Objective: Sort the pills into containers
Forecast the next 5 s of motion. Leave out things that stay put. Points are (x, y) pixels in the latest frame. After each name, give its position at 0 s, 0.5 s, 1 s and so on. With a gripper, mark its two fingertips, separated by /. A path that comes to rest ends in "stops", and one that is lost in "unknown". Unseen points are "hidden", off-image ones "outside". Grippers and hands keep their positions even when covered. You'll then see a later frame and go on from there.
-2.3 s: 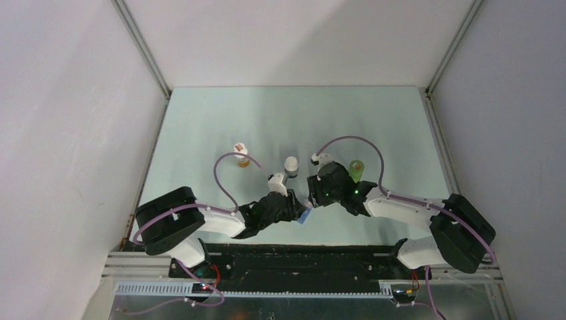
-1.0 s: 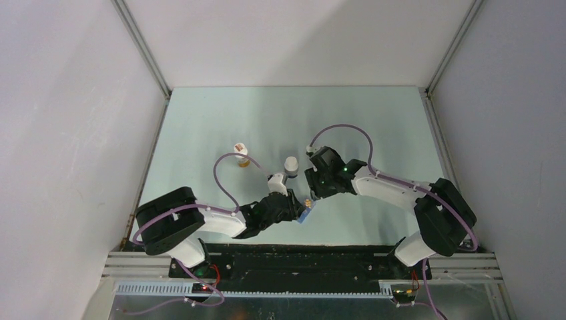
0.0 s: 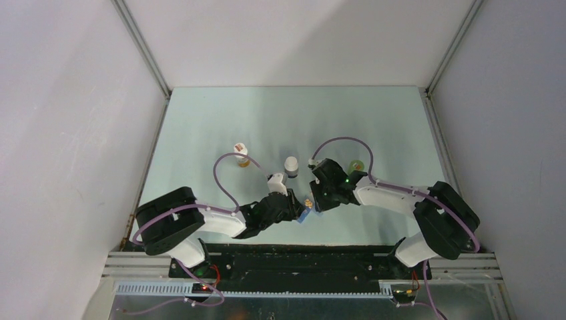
robot's right gripper: (316, 209)/(321, 207) (306, 202)/(315, 200) (307, 200)/(315, 198) (311, 202)/(317, 199) (312, 201)/(320, 198) (309, 197)/(318, 195) (308, 198)/(316, 196) (310, 193)/(319, 191) (311, 200)/(316, 199) stops

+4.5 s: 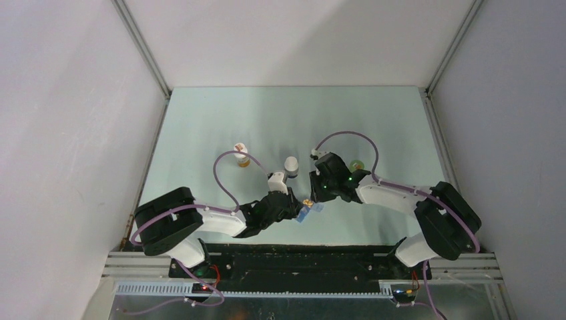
robot's left gripper: (298, 203)/(301, 204) (298, 203)/(301, 203) (297, 203)/(301, 203) (294, 204)/(299, 204) (284, 206)/(296, 207) (281, 204)/(297, 206) (289, 208)/(300, 210) (294, 207)/(302, 208) stops
robot's right gripper: (312, 197)/(317, 196) (310, 202)/(317, 200) (309, 203)/(317, 201) (306, 203)/(317, 200) (307, 196)/(320, 193) (330, 190)/(342, 190) (331, 208)/(338, 209) (316, 209)/(323, 210) (307, 206)/(316, 207) (305, 202)/(317, 203) (325, 199)/(332, 200)

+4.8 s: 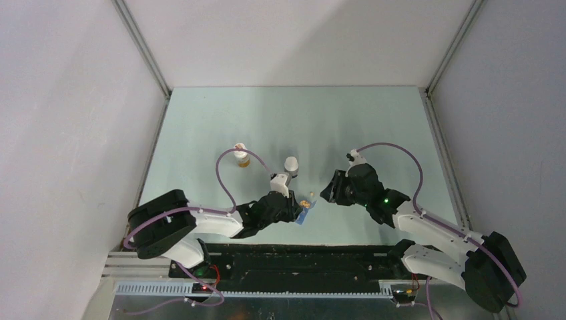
robot's left gripper: (297, 207)/(301, 208) (297, 206)/(301, 207) (297, 206)/(301, 207) (295, 206)/(300, 208) (289, 200)/(299, 202) (288, 203)/(296, 203) (293, 203)/(297, 203) (295, 202)/(298, 202) (286, 201)/(299, 203) (290, 204)/(303, 217) (290, 209)/(300, 222)
robot's right gripper: (321, 194)/(329, 195) (318, 204)/(329, 204) (308, 201)/(320, 201) (305, 201)/(314, 201) (304, 201)/(311, 201) (303, 202)/(310, 202) stops

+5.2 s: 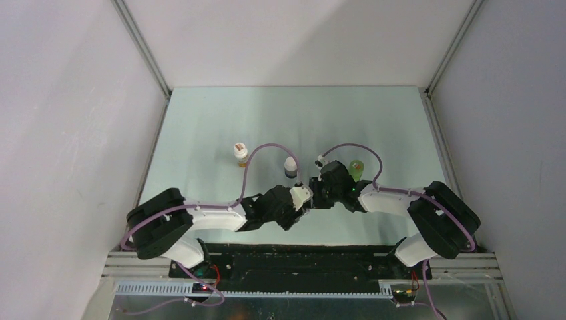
robot's left gripper: (291, 210)/(298, 219) (292, 210)/(297, 218) (290, 208)/(295, 216) stops
robot's right gripper: (303, 206)/(308, 206) (303, 207)/(310, 208) (300, 201)/(311, 204) (297, 196)/(308, 202) (298, 192)/(302, 196) stops

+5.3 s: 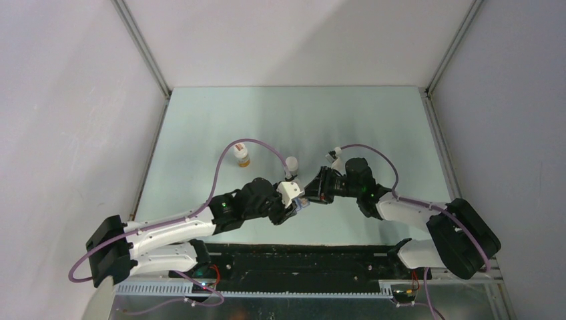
blue pill organizer: (298, 204) (297, 202) (300, 197) (300, 186) (298, 182) (297, 181) (296, 180) (293, 181) (290, 181) stops
robot's left gripper: (291, 202)/(296, 212) (289, 190)/(301, 211) (279, 176)/(299, 192) (272, 180)/(290, 182) (283, 178)/(296, 177) (280, 177)/(292, 174) (276, 181)/(288, 177) (285, 181)/(291, 178) (292, 182)/(294, 181) (290, 179)/(292, 179) (289, 176)/(291, 178)
robot's right gripper: (297, 195)/(299, 197) (298, 191)/(300, 193) (302, 187)/(304, 190) (306, 176)/(307, 179) (304, 174)/(304, 178) (302, 173)/(302, 177) (302, 173)/(301, 177) (299, 174)/(298, 178) (296, 174)/(295, 178) (300, 171)/(299, 181) (302, 175)/(304, 176)

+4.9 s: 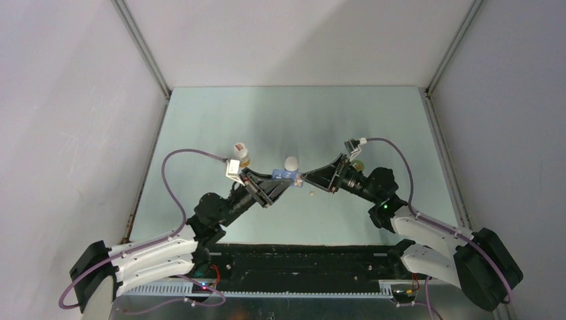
robot's right gripper: (302, 174)/(304, 176) (303, 176)/(305, 175) (299, 177)/(301, 175) (295, 172)/(295, 172) (295, 173)/(294, 173) (295, 175)/(295, 175) (293, 174)/(293, 174) (293, 174)/(293, 174) (293, 175)/(293, 176) (291, 173)/(291, 175) (288, 176)/(289, 178)

